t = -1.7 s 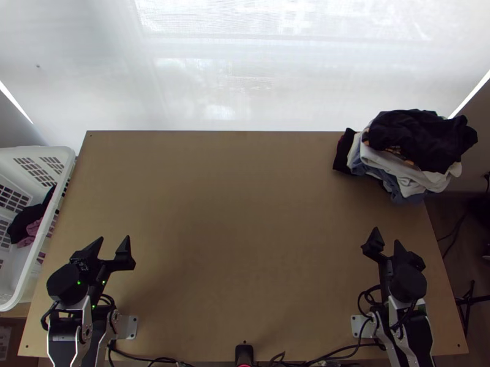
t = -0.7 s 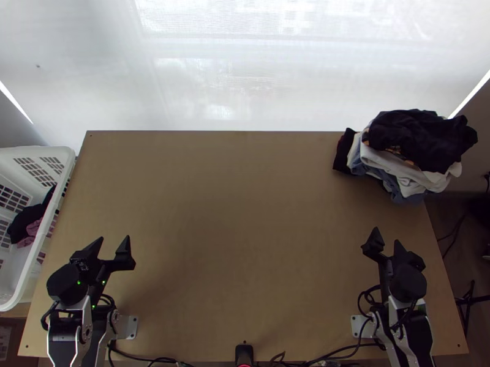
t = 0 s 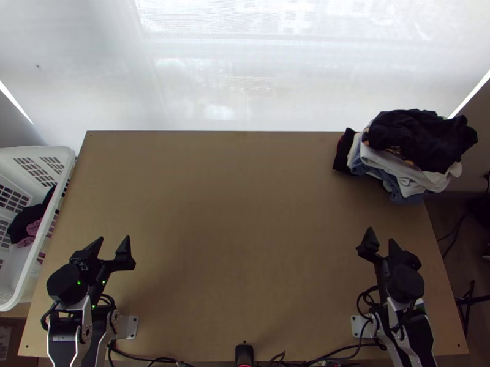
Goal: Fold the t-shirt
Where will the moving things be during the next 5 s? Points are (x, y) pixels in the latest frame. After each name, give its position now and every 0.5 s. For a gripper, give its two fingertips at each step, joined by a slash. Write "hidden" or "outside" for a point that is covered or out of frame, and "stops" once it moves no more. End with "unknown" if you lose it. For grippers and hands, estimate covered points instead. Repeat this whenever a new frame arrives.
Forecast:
robot's left gripper: (104, 238)/(131, 237) (104, 238)/(131, 237) (104, 238)/(131, 237) (104, 238)/(131, 237) (91, 231)/(122, 231) (35, 199)/(64, 183) outside/(15, 182) outside/(15, 199) (25, 228)/(42, 213) (38, 231)/(50, 220) (32, 217)/(32, 217)
robot's right gripper: (367, 227)/(390, 239) (355, 220)/(387, 220) (359, 219)/(393, 218) (369, 199)/(408, 199) (380, 193)/(419, 196) (387, 199)/(428, 198) (386, 207)/(426, 201) (385, 215)/(423, 205) (386, 231)/(421, 217) (386, 238)/(419, 223) (386, 237)/(419, 223)

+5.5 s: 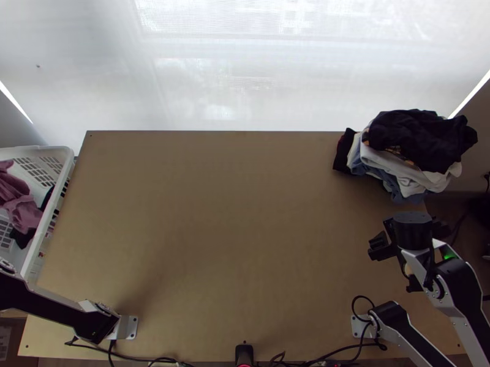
purple t-shirt: (17, 199) (56, 168) (128, 163) (217, 194) (243, 215) (248, 223) stops
robot's left gripper: outside outside (90, 84)/(90, 84) (234, 150)/(234, 150) (274, 180)/(281, 186) (222, 155)/(246, 172) (100, 147)/(133, 153) (73, 197)/(106, 197) (79, 224)/(110, 223) (85, 239)/(115, 237) (88, 244)/(118, 242)
robot's right gripper: (381, 232)/(415, 218) (378, 232)/(413, 218) (378, 234)/(413, 221) (381, 234)/(417, 222) (382, 235)/(417, 223) (363, 227)/(396, 212) (305, 204)/(332, 184) (239, 219)/(257, 193) (204, 233)/(217, 207) (188, 249)/(197, 223) (185, 242)/(191, 225)

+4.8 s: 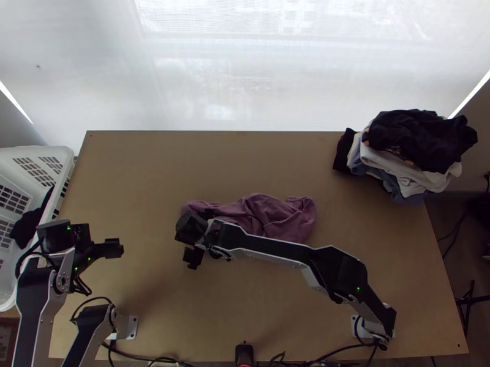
purple t-shirt: (248, 223) (248, 223) (248, 223) (248, 223) (248, 223) (247, 211) (245, 196) (243, 180) (266, 168) (289, 156) (312, 144)
robot's left gripper: (87, 243)/(117, 241) (89, 242)/(119, 241) (90, 241)/(119, 240) (91, 243)/(120, 241) (93, 242)/(121, 239) (94, 239)/(122, 237) (103, 233)/(130, 232) (115, 230)/(142, 233) (150, 222)/(173, 234) (207, 213)/(224, 232) (260, 209)/(274, 229)
robot's right gripper: (185, 248)/(192, 224) (189, 227)/(190, 225) (190, 224)/(192, 218) (187, 240)/(191, 225) (187, 242)/(191, 227) (188, 222)/(188, 222) (200, 158)/(200, 158) (248, 70)/(248, 70) (335, 8)/(335, 8) outside (349, 19)/(349, 19)

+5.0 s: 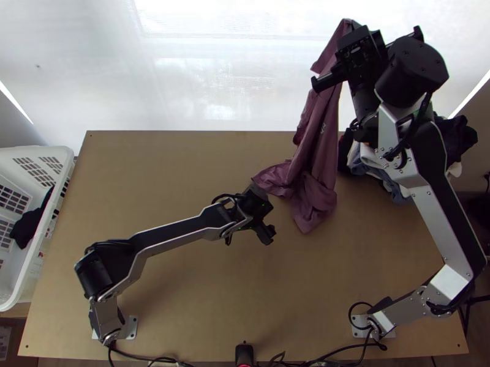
purple t-shirt: (312, 144) (315, 148) (318, 151) (314, 146) (303, 136) (282, 132) (268, 167) (259, 199) (254, 200) (257, 195) (263, 191)
robot's left gripper: (260, 209)/(274, 229) (289, 205)/(302, 225) (305, 216)/(307, 219) (301, 196)/(301, 196) (250, 143)/(250, 143) (144, 124)/(144, 124) (125, 176)/(125, 176) (153, 214)/(153, 214) (159, 192)/(159, 192) (165, 164)/(169, 163) (172, 173)/(189, 173)
robot's right gripper: (349, 19)/(349, 19) (348, 33)/(349, 33) (356, 42)/(356, 41) (368, 40)/(369, 40) (388, 38)/(389, 38) (415, 31)/(415, 31) (400, 62)/(400, 62) (360, 120)/(360, 120) (336, 140)/(336, 140) (349, 121)/(349, 121) (349, 122)/(349, 122)

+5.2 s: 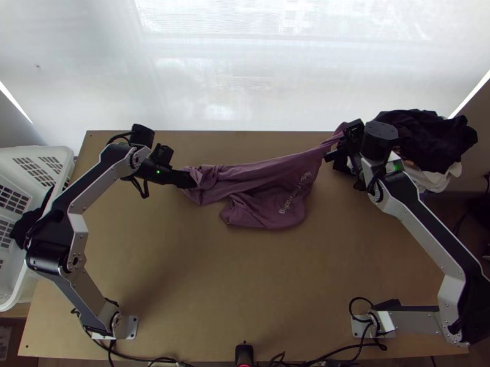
purple t-shirt: (265, 189) (264, 189) (264, 189) (263, 189) (263, 189) (263, 189) (263, 189) (264, 188) (266, 178) (256, 161) (237, 177)
robot's left gripper: (180, 183)/(196, 186) (179, 181)/(197, 190) (144, 157)/(167, 162) (159, 162)/(182, 166) (180, 185)/(201, 192) (186, 191)/(206, 199) (192, 195)/(199, 198) (193, 199)/(193, 199) (172, 166)/(172, 166) (114, 116)/(114, 116) (31, 116)/(31, 116)
robot's right gripper: (348, 123)/(348, 123) (349, 126)/(349, 126) (347, 132)/(347, 132) (346, 133)/(346, 133) (347, 132)/(347, 132) (349, 131)/(349, 131) (351, 132)/(351, 132) (351, 131)/(351, 131) (363, 115)/(363, 115) (394, 89)/(394, 89) (469, 109)/(469, 109)

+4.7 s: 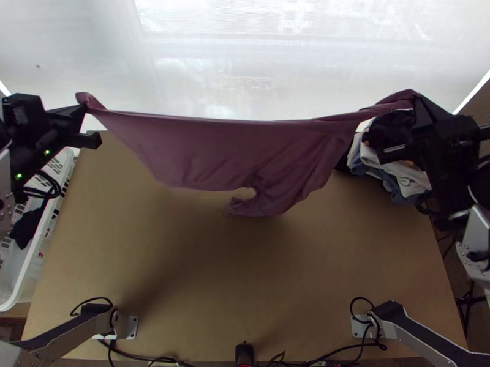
purple t-shirt: (249, 153) (230, 192) (229, 231) (233, 243) (233, 234) (232, 219) (230, 204) (229, 199) (229, 198) (229, 203) (230, 209)
robot's left gripper: (84, 107)/(84, 107) outside (24, 178)/(24, 178) (118, 175)/(118, 175) (146, 160)/(146, 160) (148, 151)/(148, 151) (148, 140)/(148, 140) (150, 133)/(150, 133) (146, 138)/(146, 138) (143, 149)/(143, 149) (142, 167)/(142, 167)
robot's right gripper: (415, 91)/(416, 91) outside outside (364, 152)/(364, 152) (324, 130)/(324, 130) (318, 119)/(318, 119) (311, 110)/(311, 110) (309, 109)/(309, 109) (313, 114)/(313, 114) (316, 127)/(316, 127) (320, 146)/(320, 146)

